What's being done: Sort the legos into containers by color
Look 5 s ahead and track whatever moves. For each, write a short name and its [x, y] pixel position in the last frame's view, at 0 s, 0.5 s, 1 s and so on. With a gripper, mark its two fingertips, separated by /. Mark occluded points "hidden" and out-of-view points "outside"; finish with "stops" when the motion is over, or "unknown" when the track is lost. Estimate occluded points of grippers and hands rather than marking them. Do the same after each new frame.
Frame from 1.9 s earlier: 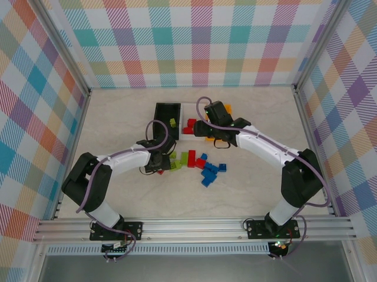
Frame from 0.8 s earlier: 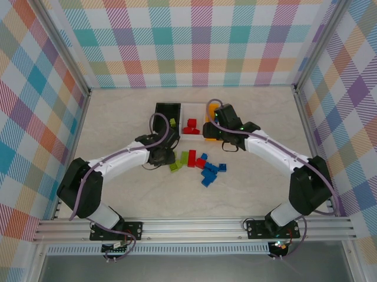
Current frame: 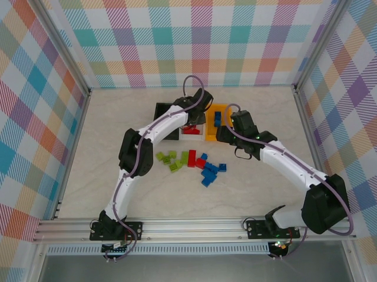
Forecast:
square green brick: [173, 167] [173, 167] [173, 167] [173, 167] [173, 167] hidden [180, 176] [178, 183] [177, 190] stops
square green brick: [178, 164] [178, 164] [178, 164] hidden hidden hidden hidden hidden hidden [197, 174] hidden
robot's left gripper: [189, 120]/[198, 119] [173, 126]/[194, 122] [131, 162]/[153, 154] [129, 167]/[150, 159] stops
robot's right gripper: [221, 133]/[235, 136] [210, 140]/[224, 140] [172, 165]/[181, 161] [175, 165]/[183, 162] [176, 165]/[182, 163] [179, 160]/[182, 158] [180, 159]/[183, 157] [181, 173]/[190, 169] [188, 176]/[199, 171] [191, 172]/[203, 167] [192, 176]/[201, 171]

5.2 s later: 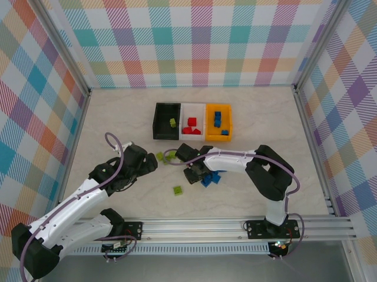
square green brick: [177, 190] [177, 190] [177, 190] [177, 190] [177, 190] hidden hidden hidden [170, 126] stops
robot's left gripper: [129, 168]/[150, 160] [130, 168]/[152, 161] [137, 171]/[158, 166] [154, 180]/[175, 180] [171, 186]/[185, 190] [172, 187]/[179, 189] [162, 128]/[170, 127] [163, 121]/[177, 119] [160, 127]/[182, 123] [142, 157]/[164, 152] [141, 160]/[163, 154]
robot's right gripper: [193, 178]/[200, 173] [181, 146]/[187, 144] [167, 117]/[174, 115] [172, 116]/[186, 113] [195, 133]/[209, 131] [202, 128]/[217, 127] [204, 132]/[219, 132] [206, 138]/[220, 138] [196, 159]/[206, 157] [195, 162]/[205, 159] [196, 162]/[204, 159]

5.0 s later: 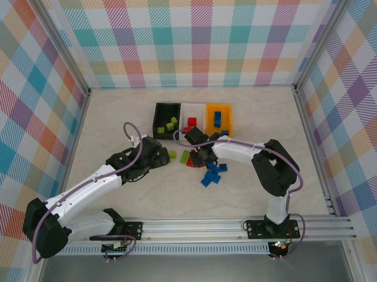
square red brick: [200, 163] hidden [197, 126] stops
small blue brick: hidden [205, 154] [205, 154] [205, 154] hidden hidden hidden [211, 127] stops
robot's left gripper: [141, 160]/[163, 154] [139, 162]/[161, 156] [135, 164]/[156, 157] [135, 164]/[156, 158] [135, 164]/[156, 158] [135, 165]/[157, 159] stops
robot's right gripper: [196, 162]/[204, 159] [190, 133]/[198, 131] [189, 121]/[202, 119] [200, 154]/[213, 153] [202, 155]/[208, 154] [209, 133]/[214, 133] [210, 122]/[222, 122] [207, 164]/[219, 162] [206, 165]/[214, 162] [208, 164]/[211, 162] [214, 117]/[218, 117]

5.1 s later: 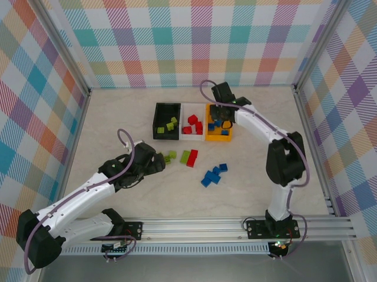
square green brick: [167, 160] hidden hidden hidden hidden hidden hidden hidden hidden [171, 125] [171, 125]
robot's left gripper: [137, 166]/[159, 160] [138, 165]/[159, 160] [153, 166]/[170, 164] [158, 163]/[173, 163] [164, 160]/[171, 160] [159, 136]/[166, 135] [159, 119]/[173, 117] [159, 126]/[181, 121] [153, 160]/[174, 156] [150, 161]/[172, 157] [149, 162]/[170, 158]
robot's right gripper: [215, 114]/[219, 114] [211, 116]/[224, 116] [213, 132]/[227, 132] [214, 129]/[228, 129] [215, 129]/[228, 129] [216, 131]/[229, 131] [216, 132]/[230, 133] [217, 154]/[230, 155] [213, 167]/[221, 166] [212, 169]/[219, 168] [214, 170]/[218, 169]

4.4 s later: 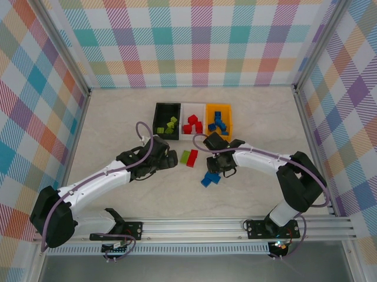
square blue brick: hidden hidden hidden [224, 167] [224, 167] [224, 167] hidden hidden hidden [216, 124] [216, 124]
robot's left gripper: [151, 161]/[172, 157] [149, 161]/[171, 157] [149, 161]/[170, 157] [148, 162]/[169, 158] [146, 163]/[167, 159] [149, 164]/[170, 161] [150, 166]/[171, 162] [151, 165]/[172, 162] [154, 167]/[175, 165] [177, 160]/[194, 162] [184, 160]/[197, 164]
robot's right gripper: [212, 169]/[219, 167] [214, 171]/[218, 169] [216, 165]/[218, 164] [216, 126]/[218, 126] [211, 120]/[221, 120] [220, 164]/[234, 165] [220, 170]/[229, 169] [213, 138]/[219, 138] [212, 117]/[221, 117] [217, 118]/[230, 119] [224, 127]/[237, 129]

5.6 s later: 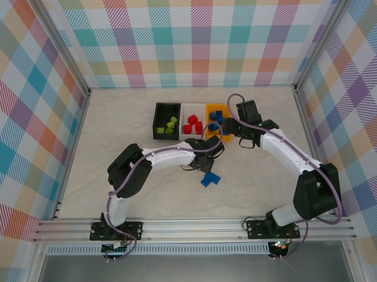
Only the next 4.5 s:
long blue brick: [213, 177] [213, 178] [214, 179] [214, 179] [214, 179] [214, 179] hidden hidden [208, 169] [208, 169]
robot's left gripper: [193, 161]/[205, 166] [195, 161]/[202, 164] [191, 151]/[197, 153] [186, 113]/[191, 113] [183, 117]/[201, 117] [172, 129]/[194, 127] [151, 150]/[173, 148] [147, 152]/[169, 149] [147, 153]/[169, 150] [146, 159]/[168, 155]
robot's right gripper: [227, 126]/[240, 129] [229, 126]/[242, 129] [228, 126]/[241, 129] [227, 128]/[240, 131] [222, 151]/[234, 152] [208, 188]/[219, 185] [202, 189]/[215, 186] [200, 184]/[209, 180] [201, 169]/[206, 166] [210, 115]/[215, 115]

